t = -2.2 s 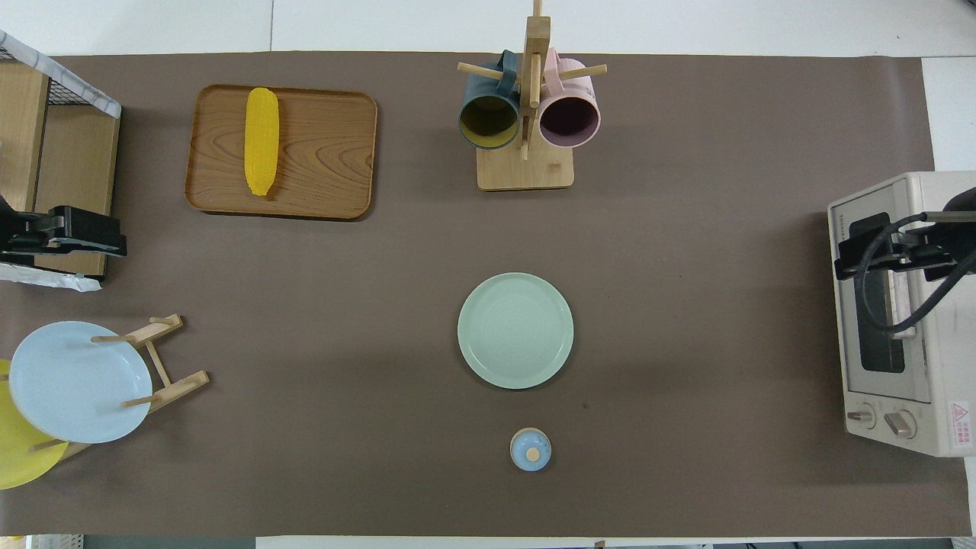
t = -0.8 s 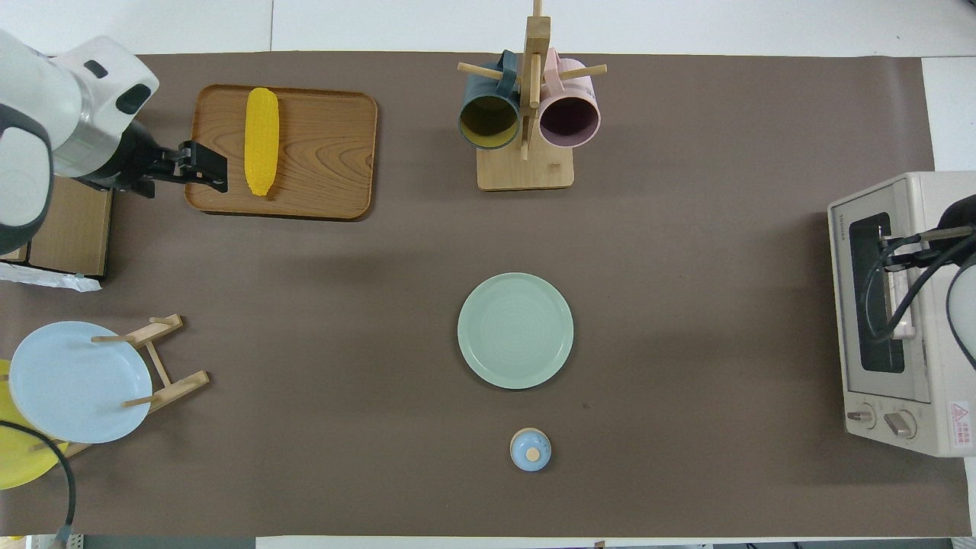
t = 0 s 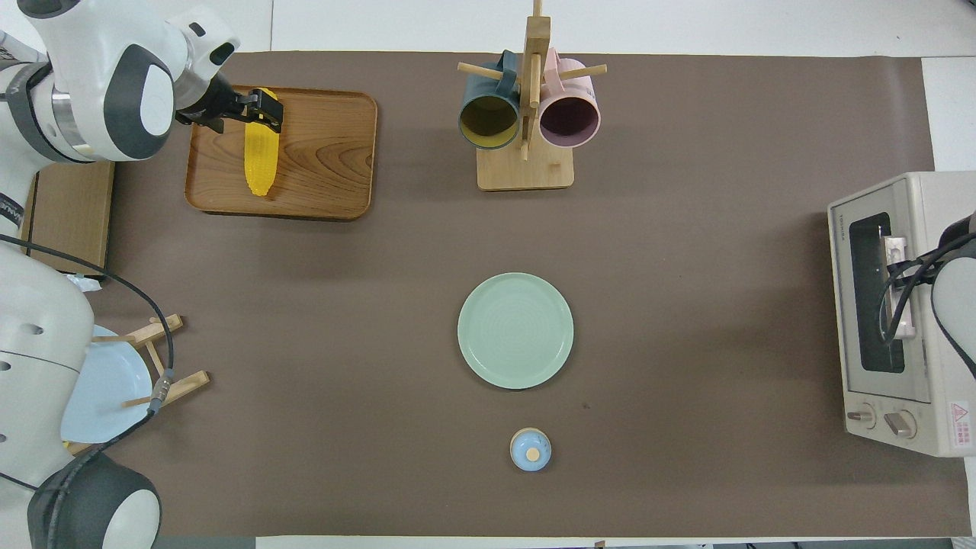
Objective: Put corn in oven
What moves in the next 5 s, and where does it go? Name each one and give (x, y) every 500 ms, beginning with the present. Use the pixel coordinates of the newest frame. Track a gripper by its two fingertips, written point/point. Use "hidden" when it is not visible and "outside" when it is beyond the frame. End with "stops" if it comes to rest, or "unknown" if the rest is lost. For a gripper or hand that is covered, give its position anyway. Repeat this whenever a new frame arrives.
yellow corn cob: (261, 142) (261, 142) (262, 142) (257, 143) (244, 164) (318, 240) (442, 320) (500, 332) (515, 333) stops
toaster oven door: (880, 290) (880, 290) (866, 290) (840, 292) (812, 295) (795, 297) stops
robot's left gripper: (273, 124)/(220, 125) (280, 129)/(229, 128) (284, 131)/(240, 130) (275, 135)/(245, 134) (240, 128)/(204, 130) (340, 227)/(299, 231) (469, 304)/(430, 307) (515, 306)/(480, 307) (532, 318)/(500, 319) (533, 317)/(500, 318) (540, 316)/(486, 318)
robot's right gripper: (903, 280)/(903, 280) (898, 283)/(897, 284) (874, 284)/(874, 285) (824, 286)/(823, 286) (763, 289)/(762, 289) (736, 292)/(735, 292) (727, 287)/(726, 288) (716, 262)/(716, 262) (781, 259)/(733, 265) (804, 274)/(736, 284) (782, 276)/(714, 288)

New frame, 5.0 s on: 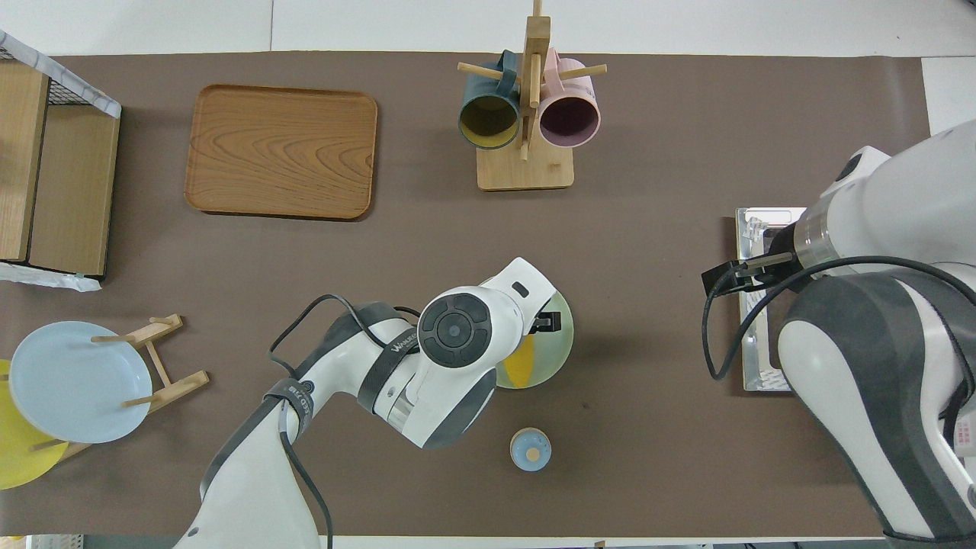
yellow corn cob: (517, 331) (514, 329) (514, 329) (514, 329) (514, 329) (514, 329) (514, 329) (516, 331) (536, 333) (590, 283) hidden
pale green plate: (515, 329) (515, 329) (515, 329) (515, 329) (515, 329) (515, 329) (515, 329) (517, 330) (532, 331) (587, 284) hidden
robot's left gripper: (541, 316)/(488, 318) (449, 275)/(386, 281) (277, 230)/(212, 237) (188, 226)/(118, 230) (150, 247)/(73, 251) (141, 241)/(62, 244) (151, 240)/(74, 243) (152, 243)/(73, 245) stops
robot's right gripper: (782, 276)/(714, 288) (770, 276)/(702, 288) (663, 281)/(590, 291) (539, 300)/(472, 312) (475, 330)/(419, 339) (479, 340)/(445, 346) (481, 345)/(454, 350) (479, 348)/(460, 352) (478, 347)/(476, 348) (526, 308)/(524, 309) (611, 281)/(610, 281)

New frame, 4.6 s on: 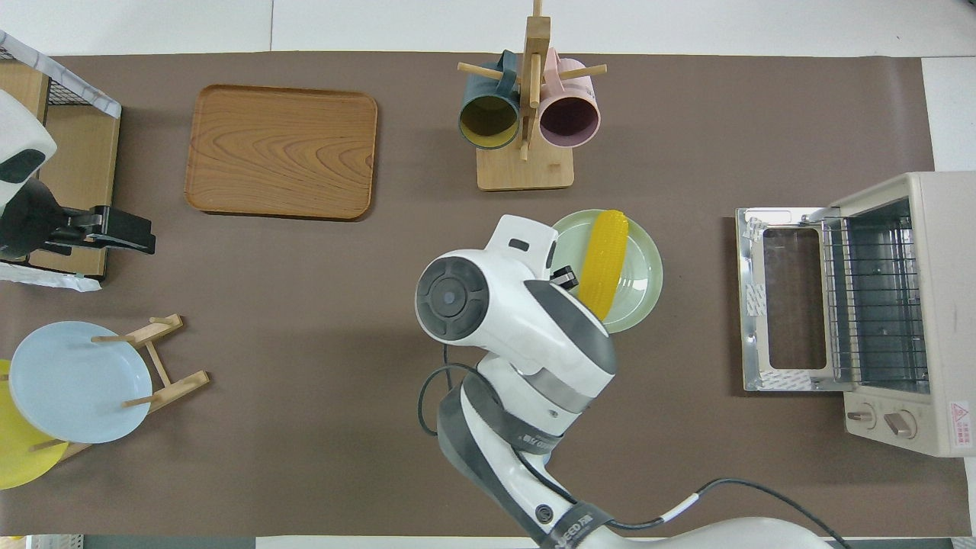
yellow corn cob: (602, 270) hidden hidden hidden hidden hidden hidden hidden hidden (874, 294) (874, 294)
pale green plate: (601, 271) hidden hidden hidden hidden (883, 297) hidden hidden hidden (869, 302) (869, 302)
robot's right gripper: (547, 293)/(546, 293) (634, 283)/(633, 284) (753, 275)/(751, 276) (797, 293)/(796, 293) (826, 309)/(824, 309) (832, 313)/(829, 313) (837, 315)/(816, 320) (817, 303)/(796, 309) (778, 304)/(772, 306) (746, 326)/(745, 326) (732, 343)/(732, 343)

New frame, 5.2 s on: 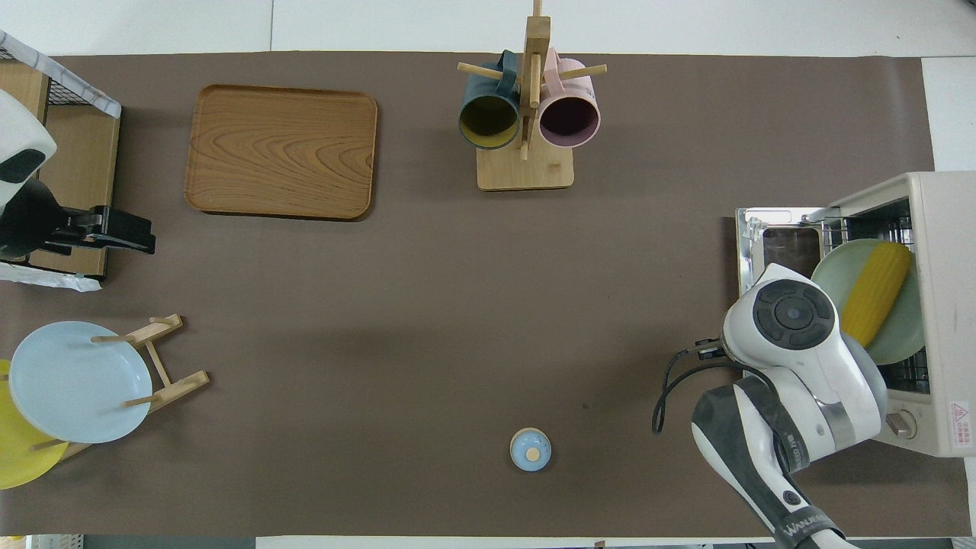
pale green plate: (869, 302) (869, 302) (869, 302) (877, 302) hidden hidden (923, 302) stops
toaster oven door: (790, 299) (790, 299) (790, 299) (793, 299) (820, 295) (871, 290) (878, 290) stops
robot's right gripper: (733, 346)/(732, 346) (735, 347)/(735, 347) (735, 346)/(734, 346) (743, 346)/(743, 346) (789, 335)/(788, 335) (891, 315)/(890, 315) (913, 312)/(912, 313) (920, 295)/(919, 295) (854, 278)/(842, 281) (858, 276)/(787, 290) (868, 274)/(789, 289)

